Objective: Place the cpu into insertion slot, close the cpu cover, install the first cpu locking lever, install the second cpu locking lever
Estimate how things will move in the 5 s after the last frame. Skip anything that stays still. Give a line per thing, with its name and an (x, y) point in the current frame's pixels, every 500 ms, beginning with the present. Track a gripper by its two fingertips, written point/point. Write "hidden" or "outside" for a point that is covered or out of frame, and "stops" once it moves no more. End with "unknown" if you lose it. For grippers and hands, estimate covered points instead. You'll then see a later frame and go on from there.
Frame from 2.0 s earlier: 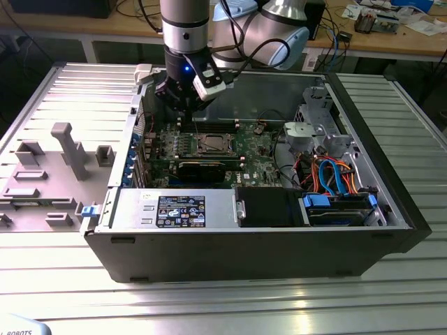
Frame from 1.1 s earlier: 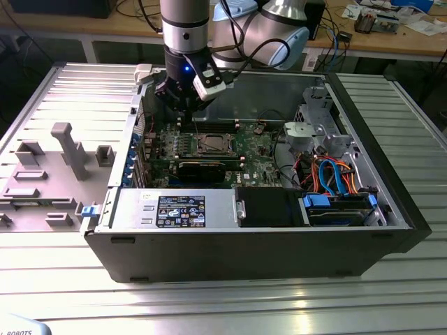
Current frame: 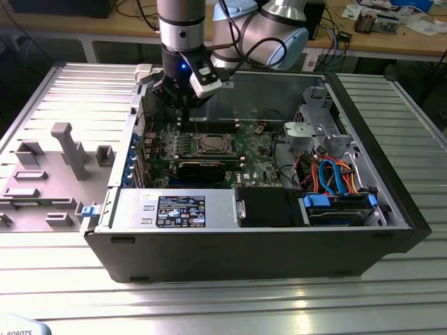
gripper: (186, 121)/(186, 121) (186, 120)/(186, 120) (186, 120)/(186, 120) (186, 120)/(186, 120) (186, 121)/(186, 121) (187, 117)/(187, 117) (191, 115)/(190, 115) stops

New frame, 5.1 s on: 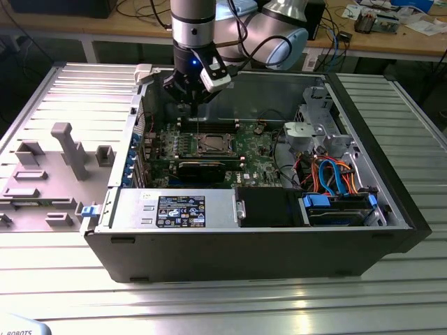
metal cpu locking lever: (198, 124) (202, 125) (211, 127) stops
gripper: (194, 116)/(194, 116) (196, 116)/(195, 116) (198, 116)/(198, 116) (199, 116)/(199, 116) (199, 116)/(199, 116) (199, 116)/(199, 116) (200, 115)/(200, 115) (202, 118)/(202, 118) (205, 119)/(204, 119) stops

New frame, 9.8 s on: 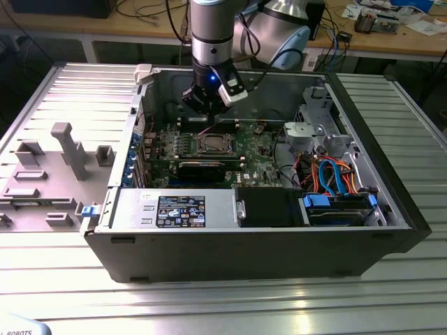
gripper: (210, 124)/(210, 124) (213, 125)/(213, 125) (215, 125)/(215, 125) (218, 126)/(218, 126) (220, 128)/(220, 128) (220, 128)/(220, 128) (220, 128)/(220, 128) stops

